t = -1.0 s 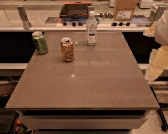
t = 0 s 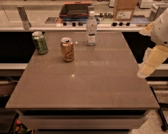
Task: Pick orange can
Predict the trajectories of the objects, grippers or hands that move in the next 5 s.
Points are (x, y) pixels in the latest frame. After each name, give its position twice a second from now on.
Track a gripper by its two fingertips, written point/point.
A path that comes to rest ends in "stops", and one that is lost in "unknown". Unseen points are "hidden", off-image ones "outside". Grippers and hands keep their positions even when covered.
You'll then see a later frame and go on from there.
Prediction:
robot gripper: (140, 76)/(140, 32) (126, 69)/(132, 29) (109, 64)/(123, 28) (92, 61)/(112, 29) (76, 58)/(99, 30) (65, 56)/(88, 30) (63, 57)/(86, 32) (61, 58)/(84, 36) (59, 59)/(82, 39) (58, 59)/(81, 41) (58, 57)/(76, 43)

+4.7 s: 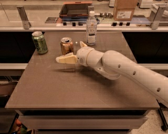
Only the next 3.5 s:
orange can: (67, 49) (67, 49) (66, 49) (66, 49) (65, 48) (65, 43) (66, 36) (66, 31)
robot gripper: (57, 60)/(81, 42) (58, 55)/(74, 44) (59, 53)/(71, 45) (59, 52)/(70, 44) (59, 51)/(69, 44) (60, 45)/(70, 38) (60, 39)/(70, 31) (60, 35)/(71, 27)

